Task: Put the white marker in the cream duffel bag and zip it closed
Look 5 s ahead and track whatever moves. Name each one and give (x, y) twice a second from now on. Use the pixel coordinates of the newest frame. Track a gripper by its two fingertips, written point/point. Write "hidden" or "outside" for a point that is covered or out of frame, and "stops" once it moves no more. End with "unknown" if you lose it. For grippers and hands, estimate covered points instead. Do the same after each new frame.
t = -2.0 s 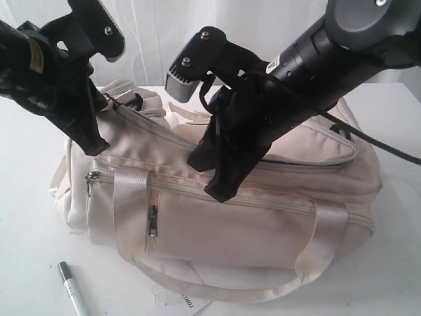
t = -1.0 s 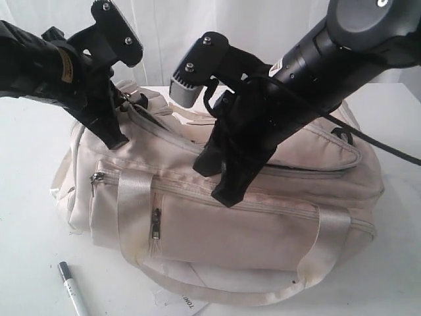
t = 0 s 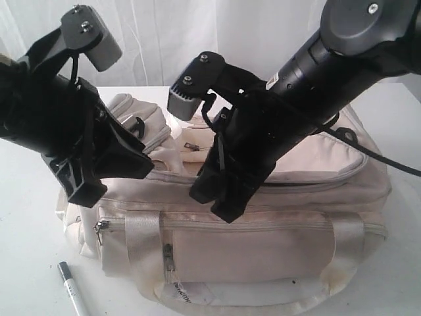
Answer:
robot's left gripper: (100, 82)/(118, 98) (125, 87)/(143, 105) (133, 101)/(150, 118) (133, 101)/(150, 118) (132, 100)/(149, 118) (132, 99)/(149, 117) (132, 99)/(149, 117) (132, 100)/(149, 118) (133, 105)/(150, 123) (138, 108)/(154, 127) (161, 120)/(170, 158)
robot's right gripper: (193, 199)/(199, 184) (193, 180)/(207, 149) (247, 195)/(256, 163) (273, 207)/(281, 174) (271, 222)/(279, 188) (268, 233)/(276, 200) (255, 210)/(259, 195) (259, 197)/(262, 188) (246, 168)/(247, 165) (255, 109)/(256, 107) (256, 106)/(257, 104)

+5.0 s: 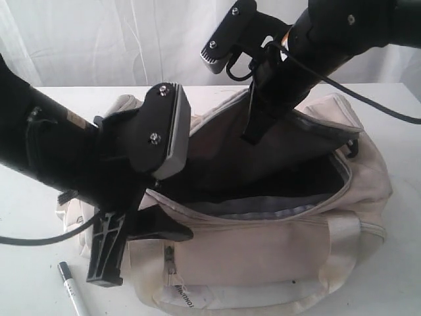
cream duffel bag: (225, 203) (226, 201) (227, 197) (227, 187) (229, 184) (233, 185) (237, 190) (239, 199) (240, 204) stops
robot's left gripper: (161, 120)/(170, 158) (161, 110)/(166, 148) (160, 141)/(161, 147) (149, 143)/(149, 150) (148, 146)/(149, 152) (148, 147)/(148, 154) (148, 148)/(148, 155) (147, 151)/(147, 157) (146, 150)/(147, 156) (136, 94)/(147, 135) (87, 42)/(107, 86)
robot's right gripper: (256, 106)/(257, 104) (254, 107)/(255, 105) (250, 82)/(251, 80) (268, 36)/(269, 34) (290, 17)/(292, 16) (311, 7)/(312, 6) (296, 17)/(298, 15) (272, 54)/(289, 36) (322, 71)/(343, 54) (337, 93)/(361, 77) (272, 154)/(291, 133)

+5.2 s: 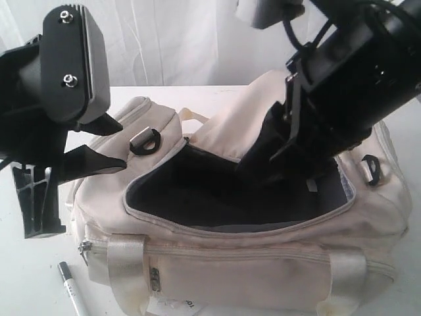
white marker: (75, 294) (75, 294) (75, 294) (75, 294) (75, 294) (75, 294) hidden hidden hidden (50, 303) (48, 303)
robot's left gripper: (76, 46)/(97, 88) (71, 53)/(94, 92) (43, 75)/(67, 112) outside/(26, 186) (36, 228)/(78, 220) (76, 246)/(114, 234) (73, 257)/(112, 244) (73, 263)/(112, 251) (76, 266)/(90, 263) (61, 273)/(76, 273) (53, 272)/(84, 273)
robot's right gripper: (241, 179)/(260, 153) (195, 283)/(211, 242) (195, 304)/(208, 262) (196, 261)/(210, 224) (189, 250)/(205, 215) (190, 250)/(205, 214) (189, 249)/(204, 212) (187, 245)/(202, 209) (185, 242)/(199, 206) (184, 240)/(199, 204) (183, 239)/(198, 203)

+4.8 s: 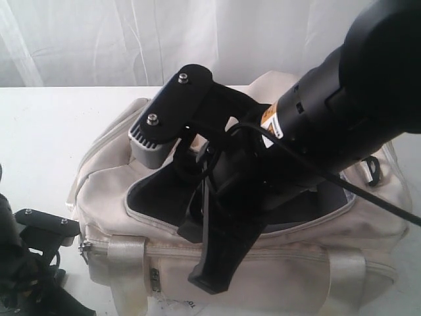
white marker: (48, 303) (47, 303) (50, 304) (42, 291) (41, 230) (110, 174) (175, 143) (215, 169) (225, 203) hidden hidden
robot's left gripper: (54, 272)/(82, 273) (52, 279)/(83, 279) (62, 280)/(78, 280) (53, 256)/(69, 256) (33, 184)/(50, 185) (62, 82)/(78, 81) (143, 63)/(158, 63) (196, 103)/(210, 107) (191, 117)/(219, 129) (179, 84)/(206, 95) (177, 82)/(204, 93)
robot's right gripper: (183, 239)/(198, 204) (183, 239)/(198, 203) (180, 233)/(196, 198) (180, 220)/(197, 185) (179, 218)/(195, 182) (194, 184)/(213, 151) (222, 168)/(243, 135) (256, 139)/(280, 107) (263, 130)/(289, 100) (354, 67)/(391, 51) (390, 65)/outside

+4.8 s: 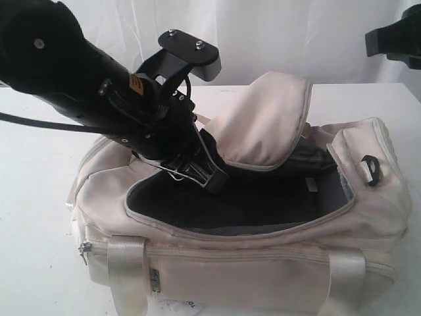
cream duffel bag: (238, 207) (238, 207) (238, 207) (238, 207) (238, 207) (238, 207) (238, 207) (238, 207) (235, 215) (232, 222) (232, 224)
robot's left gripper: (177, 82)/(205, 92) (176, 85)/(203, 96) (175, 90)/(202, 99) (175, 90)/(202, 99) (175, 86)/(203, 95) (178, 86)/(200, 93) (170, 66)/(193, 72) (145, 14)/(169, 22) (136, 23)/(160, 34) (137, 13)/(161, 24) (137, 19)/(160, 30)
robot's right gripper: (387, 50)/outside (396, 91)/outside (342, 76)/(363, 90) (313, 69)/(328, 83) (295, 94)/(310, 106) (285, 96)/(288, 98) (270, 35)/(271, 36) (213, 92)/(214, 92) (192, 127)/(193, 128) (182, 190)/(186, 192) (204, 232)/(231, 221)

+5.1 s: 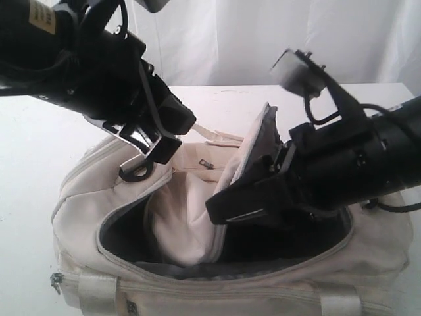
robot's left gripper: (136, 21)/(159, 32) (64, 19)/(93, 40) (104, 63)/(134, 88) (101, 67)/(132, 93) (115, 91)/(122, 96) (98, 83)/(105, 89) (93, 81)/(101, 87) (93, 81)/(101, 87) (94, 79)/(101, 85) (96, 76)/(104, 82) (98, 77)/(105, 82)
robot's right gripper: (208, 216)/(235, 205) (238, 183)/(267, 166) (224, 116)/(251, 98) (221, 120)/(247, 100) (219, 129)/(241, 104) (213, 116)/(231, 89) (180, 163)/(192, 135) (169, 181)/(178, 160) (155, 181)/(165, 159) (156, 177)/(159, 171) (164, 188)/(167, 183)

